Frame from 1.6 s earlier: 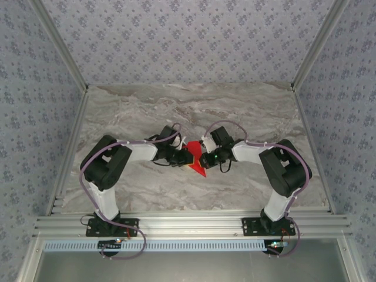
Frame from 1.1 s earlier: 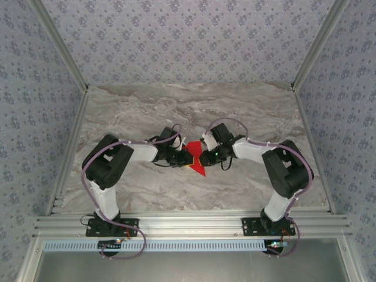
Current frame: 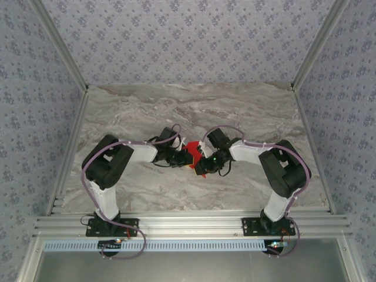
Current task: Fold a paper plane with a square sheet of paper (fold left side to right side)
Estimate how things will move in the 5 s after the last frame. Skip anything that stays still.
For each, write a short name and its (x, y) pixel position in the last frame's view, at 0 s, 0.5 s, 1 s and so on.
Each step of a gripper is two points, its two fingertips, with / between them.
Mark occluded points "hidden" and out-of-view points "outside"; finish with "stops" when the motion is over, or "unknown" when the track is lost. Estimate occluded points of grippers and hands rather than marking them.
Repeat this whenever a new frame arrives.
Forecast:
robot's left gripper: (192, 164)/(193, 163) (192, 164)/(193, 163) (192, 164)/(193, 163) (192, 164)/(193, 163) (197, 169)/(198, 168) (199, 173)/(200, 173) (198, 171)/(198, 171) (185, 160)/(186, 160) (181, 158)/(182, 157) (170, 159)/(174, 157) (182, 159)/(188, 156)
robot's right gripper: (195, 174)/(198, 174) (197, 176)/(200, 176) (205, 181)/(206, 181) stops

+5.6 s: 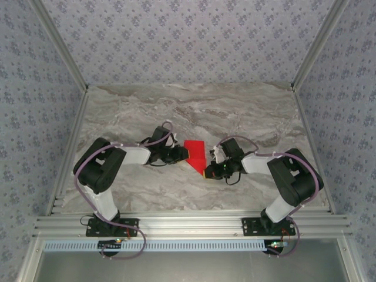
robot's left gripper: (186, 158)/(189, 157) (187, 154)/(188, 154) (188, 153)/(189, 153) (189, 152)/(190, 151) (183, 153)/(190, 149) (182, 157)/(188, 154) (190, 158)/(196, 155) stops
robot's right gripper: (204, 178)/(204, 178) (206, 170)/(213, 167) (199, 172)/(207, 167) (197, 169)/(202, 165) (200, 168)/(200, 168) stops

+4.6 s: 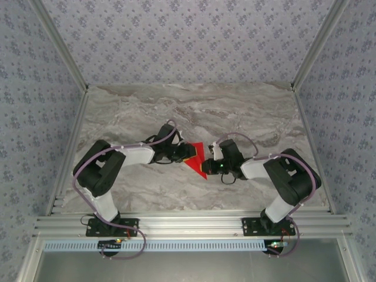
robot's right gripper: (200, 168)/(201, 168) (200, 168)/(200, 168) (199, 165)/(201, 165) (200, 157)/(203, 158) (200, 159)/(201, 159) (203, 159)/(203, 160) (203, 160)/(203, 160) (202, 160)/(203, 160) (202, 161)/(203, 161) stops

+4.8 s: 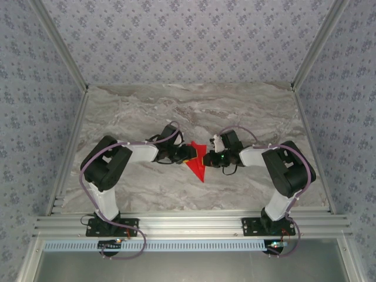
robot's left gripper: (191, 159)/(196, 156) (198, 153)/(201, 151) (199, 156)/(202, 155) stops
robot's right gripper: (202, 163)/(203, 163) (202, 163)/(203, 163) (203, 163)/(203, 163) (205, 162)/(207, 162) (199, 170)/(201, 170) (197, 176)/(200, 176) (198, 177)/(200, 177) (199, 178)/(201, 178) (202, 183)/(203, 183) (203, 175)/(203, 175) (201, 174)/(201, 174)

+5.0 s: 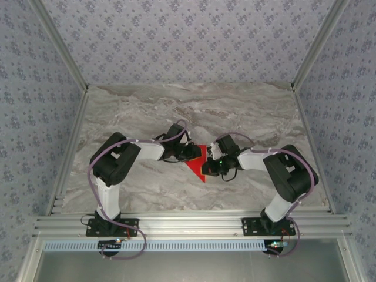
robot's left gripper: (198, 157)/(201, 155) (194, 156)/(197, 156) (201, 162)/(202, 162) (201, 165)/(201, 165) (200, 162)/(201, 162) (195, 150)/(196, 149) (192, 143)/(193, 143) (174, 128)/(176, 127) (185, 147)/(190, 145) (195, 150)/(201, 148) (201, 143)/(201, 143)
robot's right gripper: (201, 174)/(201, 174) (202, 174)/(202, 174) (202, 174)/(202, 174) (202, 174)/(202, 174) (202, 174)/(202, 174) (202, 174)/(202, 174) (201, 173)/(202, 173) (201, 174)/(201, 174) (207, 163)/(215, 163) (215, 166)/(226, 165) (217, 163)/(227, 167)

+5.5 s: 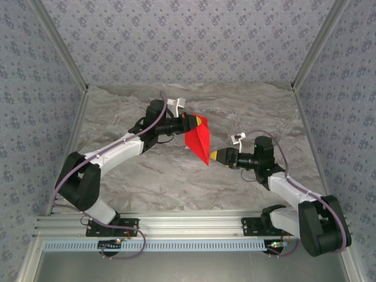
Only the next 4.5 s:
red folded paper: (199, 137) (201, 138) (207, 137) (211, 147) (212, 156) (208, 161) (208, 161) (206, 161) (203, 162) (201, 163)
robot's left gripper: (200, 122)/(200, 122) (203, 123)/(203, 123) (183, 125)/(191, 122) (150, 136)/(163, 134) (137, 143)/(152, 140) (155, 153)/(167, 148) (193, 157)/(203, 153) (203, 155)/(205, 154) (196, 154)/(196, 154) (197, 156)/(197, 156)
robot's right gripper: (210, 156)/(215, 159) (200, 150)/(201, 152) (205, 151)/(206, 151) (213, 159)/(215, 158) (213, 169)/(216, 164) (197, 181)/(214, 168) (214, 162)/(232, 161) (218, 163)/(233, 166) (210, 159)/(220, 161) (205, 154)/(209, 154)

